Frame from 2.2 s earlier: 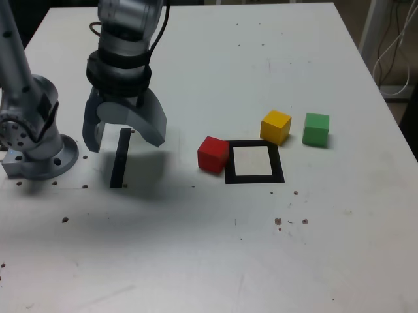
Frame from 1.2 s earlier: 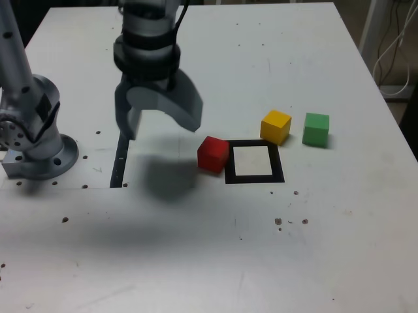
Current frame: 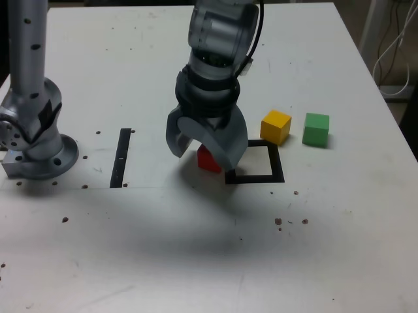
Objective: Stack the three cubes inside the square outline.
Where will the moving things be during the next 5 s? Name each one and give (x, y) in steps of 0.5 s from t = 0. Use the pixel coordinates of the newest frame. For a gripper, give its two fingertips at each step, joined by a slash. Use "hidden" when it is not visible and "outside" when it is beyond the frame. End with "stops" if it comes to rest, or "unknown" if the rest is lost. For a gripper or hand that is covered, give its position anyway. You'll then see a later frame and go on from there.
red cube: (214, 155) (212, 149) (211, 143) (230, 136) (240, 142) (245, 151) (253, 160) stops
gripper: (227, 171)/(189, 151) (209, 167)/(188, 156) (205, 159)/(195, 155) (233, 144)/(223, 142) (239, 153)/(229, 151) (247, 162)/(236, 160) (284, 174)/(241, 166) (295, 150)/(240, 138) (287, 124)/(239, 101) (288, 142)/(246, 118) (280, 141)/(251, 124)

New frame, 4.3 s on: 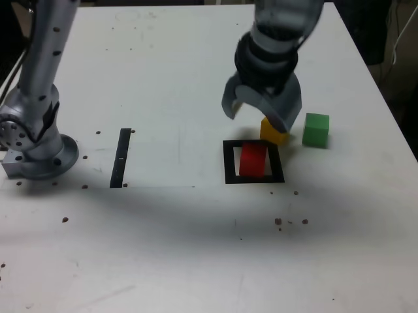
yellow cube: (276, 127) (274, 127) (272, 127) (272, 127) (265, 113) (254, 106) (253, 137) (253, 144) stops
gripper: (285, 133)/(241, 109) (287, 144)/(249, 122) (274, 139)/(252, 126) (271, 143)/(257, 135) (266, 130)/(254, 124) (251, 124)/(236, 119) (252, 156)/(237, 152) (264, 167)/(239, 159) (291, 172)/(234, 154) (292, 141)/(234, 121) (332, 118)/(276, 92)

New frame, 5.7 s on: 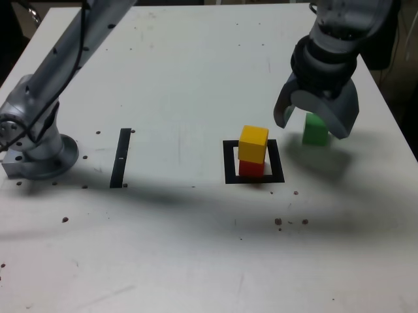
green cube: (316, 130) (316, 130) (313, 129) (296, 108) (275, 83) (264, 100) (254, 116) (253, 123) (255, 127) stops
gripper: (340, 142)/(291, 118) (329, 139)/(300, 126) (319, 139)/(303, 133) (308, 137)/(298, 133) (267, 87)/(257, 84) (252, 113)/(241, 110) (250, 129)/(239, 126) (266, 139)/(237, 131) (292, 151)/(236, 135) (297, 129)/(232, 114) (230, 78)/(164, 68)

